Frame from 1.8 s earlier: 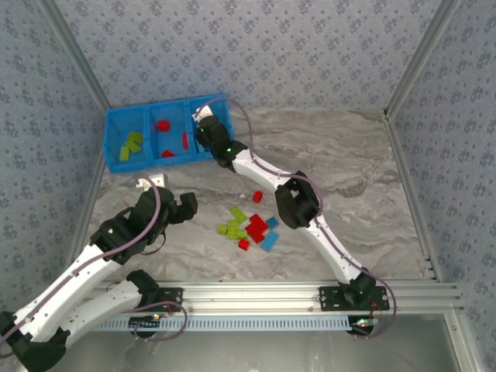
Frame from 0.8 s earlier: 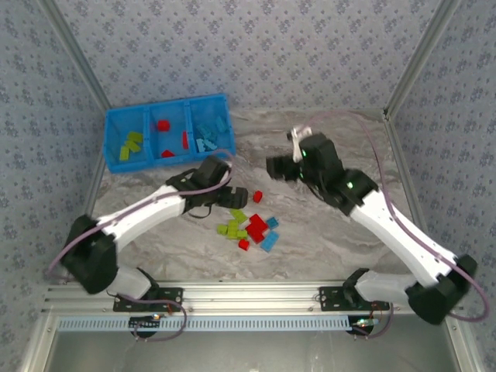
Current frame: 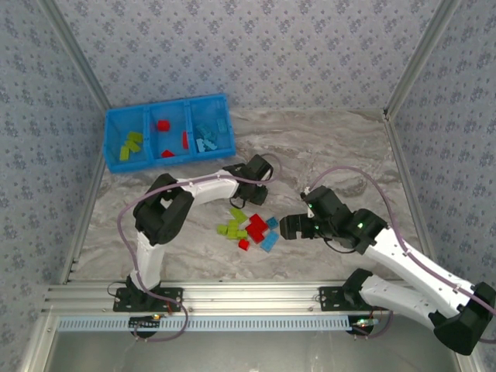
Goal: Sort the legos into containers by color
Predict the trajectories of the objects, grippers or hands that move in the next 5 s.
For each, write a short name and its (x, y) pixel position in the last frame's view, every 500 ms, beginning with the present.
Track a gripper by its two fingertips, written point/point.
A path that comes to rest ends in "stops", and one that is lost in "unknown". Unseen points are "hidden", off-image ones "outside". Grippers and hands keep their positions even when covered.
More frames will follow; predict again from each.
long red brick: (259, 223) (259, 223) (259, 223) (259, 223) (259, 223) (256, 219) (250, 212) hidden hidden hidden (177, 150)
robot's left gripper: (254, 194)/(261, 197) (194, 141)/(200, 141) (161, 134)/(176, 130) (180, 147)/(198, 144) (189, 191)/(212, 197) (185, 194)/(212, 201) (163, 192)/(194, 194) (137, 189)/(170, 186) (136, 190)/(170, 187) (142, 191)/(174, 187) (190, 209)/(217, 207)
robot's right gripper: (284, 226)/(311, 223) (278, 221)/(305, 218) (276, 222)/(304, 218) (267, 222)/(294, 218) (250, 220)/(268, 212) (252, 218)/(264, 214) (227, 186)/(235, 183) (172, 142)/(178, 138) (165, 138)/(178, 128) (164, 150)/(179, 137) (240, 184)/(264, 173)

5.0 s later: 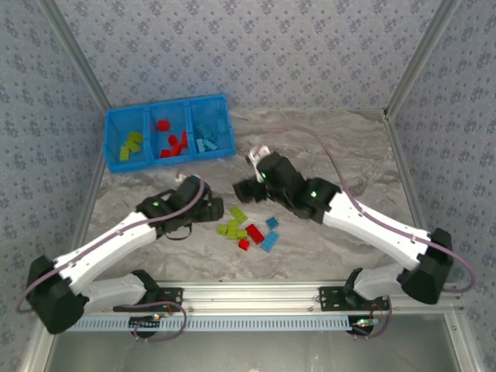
small green brick: (222, 229) hidden hidden hidden hidden (126, 150) hidden (133, 154) stops
robot's left gripper: (189, 209)/(217, 206) (214, 227)/(229, 227) (218, 224)/(225, 224) (202, 178)/(209, 177) (170, 123)/(178, 120) (117, 140)/(128, 131) (137, 132)/(155, 120) (200, 196)/(223, 199) (194, 207)/(221, 212) (192, 206)/(219, 211) (156, 204)/(186, 198)
robot's right gripper: (239, 183)/(262, 171) (273, 214)/(299, 208) (273, 214)/(299, 209) (267, 211)/(293, 206) (263, 211)/(289, 205) (262, 209)/(288, 203) (260, 211)/(286, 206) (264, 216)/(289, 211) (268, 218)/(278, 217) (267, 211)/(275, 210) (214, 131)/(222, 129)

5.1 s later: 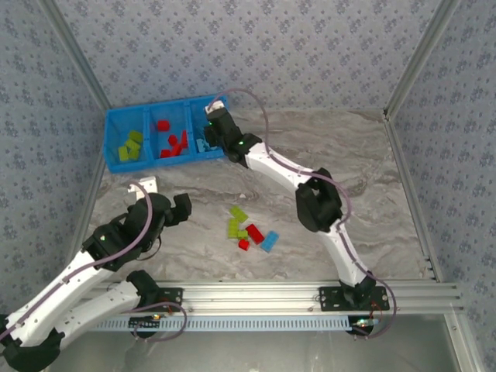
long green brick: (233, 229) (233, 229) (233, 229) hidden (233, 229) (232, 228) hidden hidden (133, 145) stops
robot's left gripper: (152, 203)/(183, 196) (153, 205)/(184, 198) (200, 219)/(227, 216) (217, 228)/(239, 227) (227, 224)/(236, 224) (224, 224)/(236, 224) (223, 219)/(229, 219) (138, 147)/(143, 144) (117, 131)/(128, 121) (177, 160)/(192, 156) (186, 213)/(201, 212)
robot's right gripper: (211, 127)/(218, 125) (202, 126)/(215, 119) (245, 156)/(262, 149) (279, 201)/(301, 197) (277, 204)/(299, 200) (270, 206)/(293, 201) (268, 208)/(290, 203) (247, 220)/(268, 210) (249, 216)/(272, 207) (243, 216)/(264, 207) (240, 219)/(261, 209)

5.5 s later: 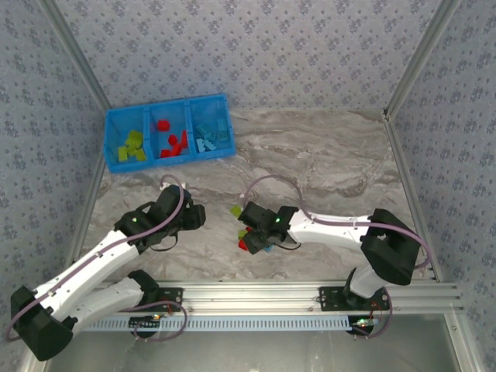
long red brick: (255, 233) hidden hidden hidden hidden (183, 143) stops
long green brick: (239, 214) (239, 214) (239, 214) (239, 214) (239, 214) (239, 214) (239, 214) (239, 214) (236, 216) (203, 190) (134, 144)
small red brick: (243, 244) (231, 246) (226, 248) stops
robot's left gripper: (184, 214)/(200, 212) (179, 213)/(202, 210) (155, 208)/(184, 199) (135, 205)/(165, 194) (137, 206)/(167, 195) (164, 210)/(193, 200) (215, 223)/(238, 211) (229, 215)/(245, 206) (231, 215)/(237, 212) (199, 188)/(204, 184) (118, 138)/(124, 129)
robot's right gripper: (252, 242)/(268, 232) (253, 235)/(258, 231) (221, 191)/(227, 187) (179, 144)/(185, 140) (170, 142)/(183, 131) (200, 154)/(218, 141) (275, 213)/(301, 203) (286, 211)/(315, 205) (285, 211)/(315, 205) stops

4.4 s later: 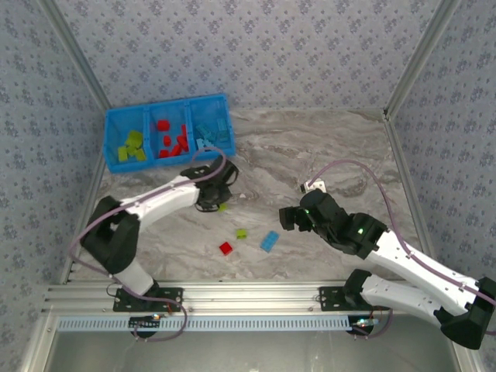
long green brick: (220, 202) (136, 143) (127, 146) stops
long blue brick: (269, 241) (269, 241) (269, 241) (269, 241) (269, 241) hidden hidden hidden (219, 143) stops
robot's left gripper: (214, 200)/(220, 197) (124, 143)/(128, 137) (122, 141)/(132, 128) (194, 191)/(213, 191) (186, 194)/(209, 195) (177, 197)/(204, 195) (148, 206)/(176, 193) (159, 216)/(186, 204) (203, 218)/(230, 214) (230, 226)/(255, 228) (233, 234)/(246, 235)
robot's right gripper: (285, 211)/(315, 205) (283, 210)/(313, 205) (280, 209)/(309, 211) (257, 224)/(284, 230) (265, 235)/(279, 240) (264, 210)/(270, 211) (227, 131)/(233, 130) (206, 121)/(220, 116) (242, 133)/(264, 125) (296, 205)/(322, 201) (298, 208)/(325, 206)

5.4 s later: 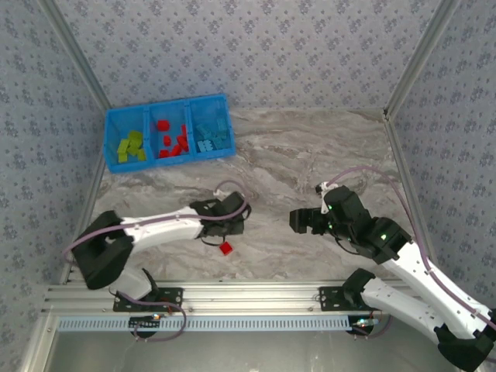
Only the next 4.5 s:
small red brick: (226, 248) (226, 248) (226, 248) (226, 248) hidden hidden hidden hidden (179, 154) (179, 154)
robot's left gripper: (229, 224)/(237, 223) (144, 159)/(151, 154) (124, 142)/(135, 130) (161, 157)/(177, 150) (163, 215)/(182, 211) (157, 220)/(179, 214) (141, 221)/(166, 207) (138, 216)/(165, 203) (146, 216)/(173, 204) (147, 206)/(176, 198)
robot's right gripper: (293, 215)/(319, 213) (258, 214)/(282, 207) (252, 207)/(276, 199) (231, 231)/(255, 219) (214, 250)/(229, 239) (220, 251)/(227, 245) (196, 206)/(202, 201) (175, 140)/(181, 135) (171, 135)/(183, 124) (194, 149)/(212, 133)

